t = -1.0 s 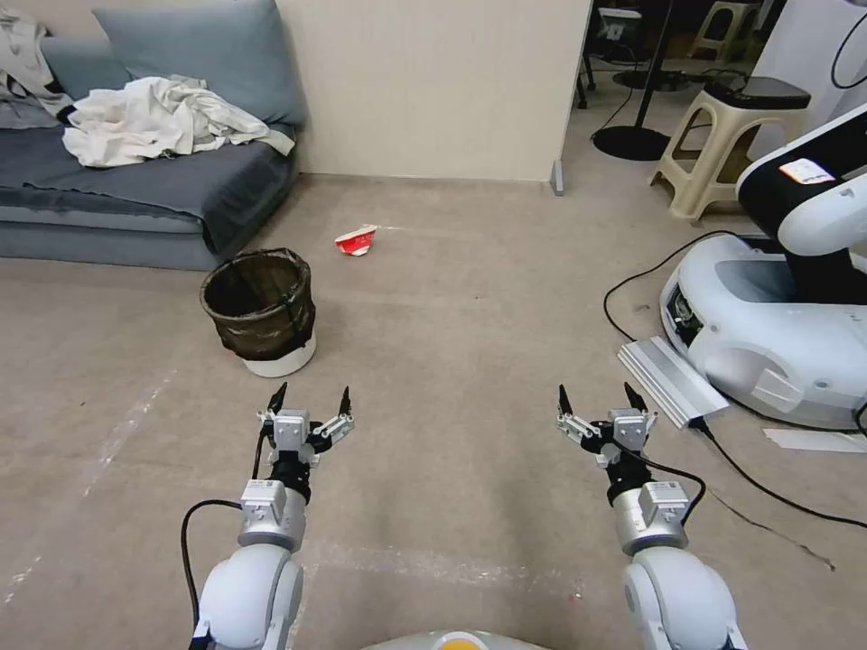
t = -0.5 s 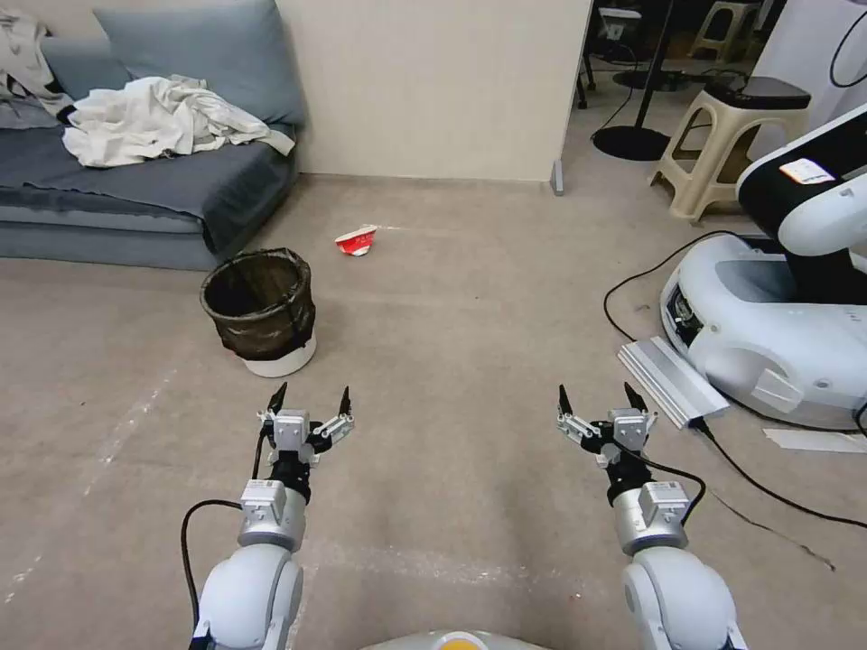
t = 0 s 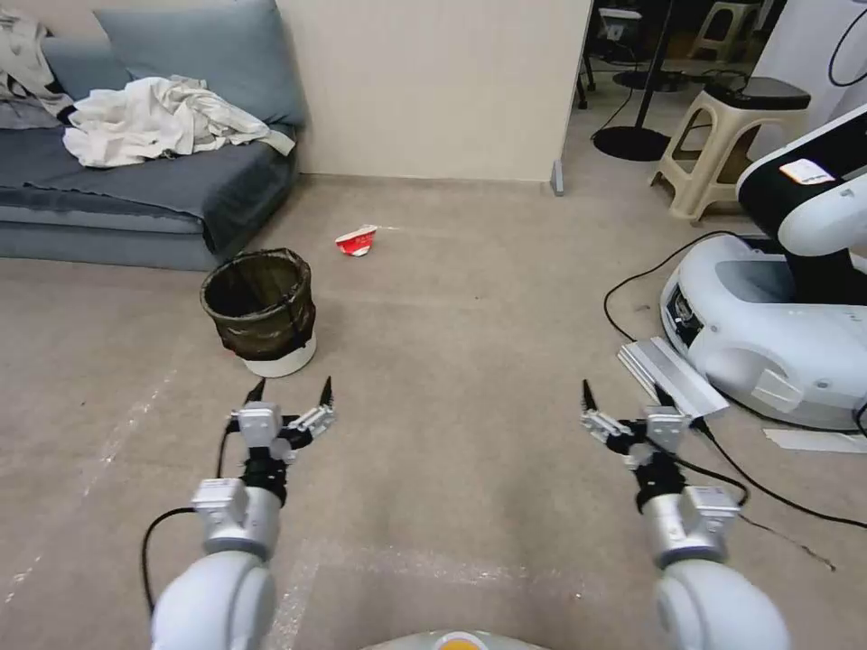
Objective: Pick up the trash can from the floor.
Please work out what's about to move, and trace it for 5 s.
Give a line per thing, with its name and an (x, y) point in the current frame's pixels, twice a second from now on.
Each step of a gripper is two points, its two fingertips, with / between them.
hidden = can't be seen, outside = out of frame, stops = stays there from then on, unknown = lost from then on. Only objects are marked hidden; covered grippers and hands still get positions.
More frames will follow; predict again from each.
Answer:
trash can with black liner: (263, 311) (263, 311) (269, 310) (297, 303) (337, 295) (377, 290) (396, 291) (394, 301) (390, 322) (386, 350) (382, 388)
robot's left gripper: (267, 380)/(332, 377) (245, 375)/(315, 371) (242, 382)/(311, 377) (232, 383)/(303, 376) (230, 383)/(301, 376) (227, 383)/(298, 375) (222, 381)/(293, 373) stops
robot's right gripper: (655, 378)/(585, 376) (684, 368)/(608, 362) (676, 365)/(601, 361) (673, 363)/(600, 359) (673, 363)/(600, 359) (674, 361)/(601, 357) (675, 359)/(601, 356) (673, 359)/(599, 357) stops

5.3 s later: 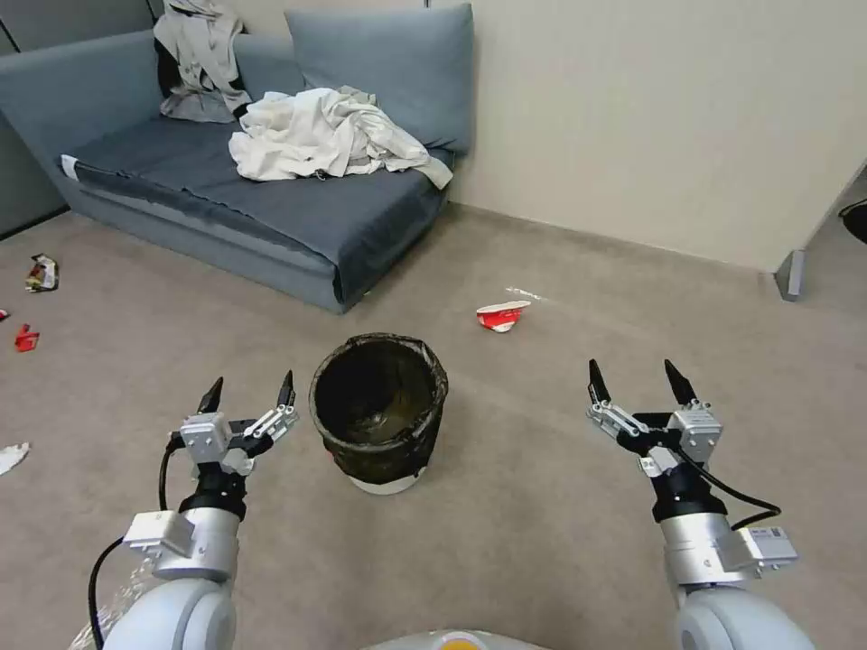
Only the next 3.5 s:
trash can with black liner: (379, 412) (379, 412) (379, 412) (379, 412) (378, 411) (377, 410) (378, 403) (379, 394)
robot's left gripper: (222, 380)/(291, 371) (258, 391)/(316, 378) (287, 388)/(339, 376) (295, 405)/(339, 393) (299, 412)/(337, 400) (314, 408)/(326, 403) (321, 399)/(321, 399) (320, 379)/(321, 379)
robot's right gripper: (669, 357)/(595, 357) (675, 358)/(600, 357) (695, 364)/(618, 360) stops

